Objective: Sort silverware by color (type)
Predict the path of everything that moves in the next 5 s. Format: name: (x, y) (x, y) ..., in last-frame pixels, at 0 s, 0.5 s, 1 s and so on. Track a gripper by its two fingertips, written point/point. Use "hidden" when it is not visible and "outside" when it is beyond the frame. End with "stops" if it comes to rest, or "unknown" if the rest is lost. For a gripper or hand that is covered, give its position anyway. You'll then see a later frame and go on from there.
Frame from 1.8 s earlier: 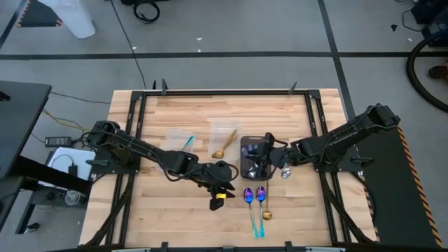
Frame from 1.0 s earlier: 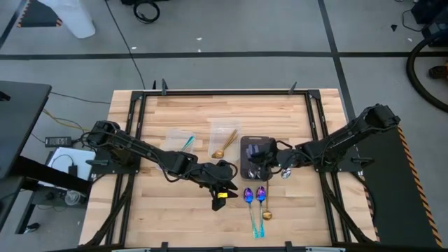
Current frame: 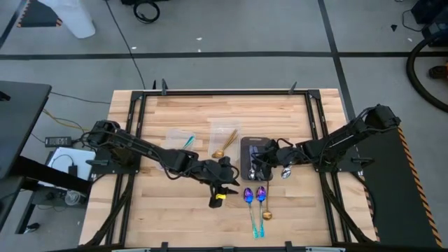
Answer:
robot's left gripper: (239, 187)/(238, 194) (240, 187)/(238, 194) (239, 191)/(236, 198) (244, 196)/(241, 202) (247, 196)/(244, 202) (252, 197)/(248, 203) (251, 197)/(248, 203) (248, 202)/(245, 208) (247, 203)/(244, 209) (250, 200)/(247, 206) (261, 206)/(257, 212)
robot's right gripper: (252, 161)/(254, 159) (251, 163)/(254, 158) (254, 161)/(257, 155) (260, 161)/(263, 155) (261, 162)/(263, 155) (265, 177)/(266, 170) (270, 186)/(270, 178) (271, 189)/(271, 180) (268, 183)/(268, 175) (271, 175)/(272, 167) (271, 172)/(273, 164)

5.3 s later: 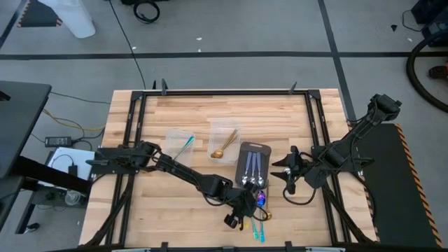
robot's left gripper: (254, 208)/(251, 214) (250, 204)/(247, 210) (253, 205)/(250, 211) (254, 206)/(250, 210) (253, 213)/(248, 217) (252, 213)/(247, 217) (253, 211)/(247, 214) (251, 211)/(246, 214) (249, 211)/(244, 214) (244, 213)/(243, 214) (241, 212)/(241, 212)

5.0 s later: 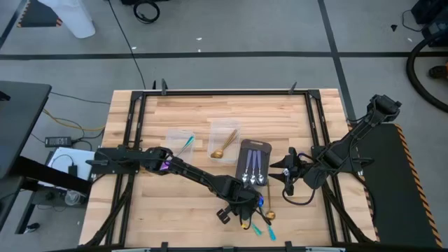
iridescent spoon with teal handle: (244, 214) (233, 209) (227, 201) (221, 192) (218, 184) (216, 175) (218, 169) (217, 162) (206, 153) (191, 147) (181, 148)
robot's left gripper: (241, 212)/(241, 212) (232, 206)/(232, 206) (224, 200)/(224, 200) (213, 184)/(213, 185) (212, 176)/(212, 176) (212, 167)/(212, 167) (219, 166)/(219, 166) (218, 161)/(218, 161) (205, 151)/(205, 152) (191, 146)/(191, 146) (183, 147)/(183, 147)

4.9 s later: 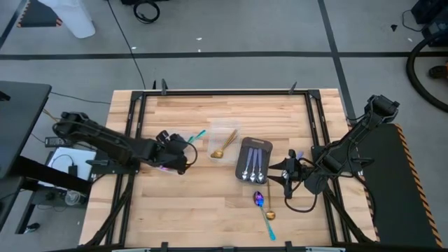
iridescent spoon with teal handle: (183, 148) (179, 151) (177, 153) stops
robot's left gripper: (184, 147)/(185, 147) (177, 151)/(177, 152) (176, 155)/(176, 155) (175, 158)/(176, 158) (174, 155)/(178, 158) (184, 152)/(188, 157) (201, 159)/(204, 165) (215, 168)/(217, 175) (232, 174)/(232, 182) (238, 179)/(237, 187) (239, 179)/(238, 187)
robot's right gripper: (267, 176)/(269, 168) (267, 176)/(269, 168) (267, 176)/(269, 168) (267, 175)/(268, 167) (266, 174)/(268, 166) (266, 175)/(268, 166) (266, 176)/(267, 167) (263, 181)/(265, 172) (265, 188)/(266, 180) (265, 191)/(267, 183) (270, 199)/(271, 191)

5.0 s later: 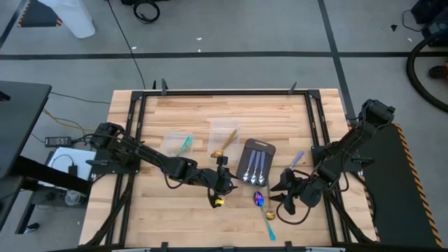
gold spoon: (270, 203) (270, 203) hidden hidden hidden hidden hidden (276, 178) (263, 176) (252, 178) (250, 177)
robot's left gripper: (239, 179)/(238, 187) (239, 176)/(239, 183) (239, 171)/(239, 178) (240, 167)/(240, 175) (239, 175)/(239, 182) (240, 178)/(239, 186) (240, 178)/(240, 186) (246, 177)/(246, 185) (247, 176)/(247, 184) (250, 173)/(251, 180) (253, 166)/(254, 174)
robot's right gripper: (270, 199)/(271, 191) (273, 198)/(276, 191) (269, 201)/(274, 195) (271, 201)/(276, 196) (280, 198)/(281, 196) (290, 193)/(291, 192) (284, 179)/(285, 178) (273, 170)/(274, 168) (260, 172)/(261, 171) (253, 178)/(253, 177) (250, 176)/(251, 175)

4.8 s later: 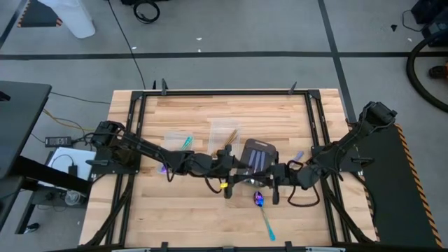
gold spoon: (250, 177) (250, 176) (249, 172) (247, 163) (245, 154) (240, 146) (231, 143) (225, 145) stops
robot's left gripper: (252, 168)/(253, 176) (256, 169)/(257, 177) (257, 171)/(257, 174) (256, 168)/(256, 169) (250, 150)/(250, 150) (246, 141)/(246, 141) (239, 134)/(239, 135) (231, 139)/(231, 139) (230, 139)/(230, 139) (227, 136)/(230, 141) (242, 146)/(243, 153)

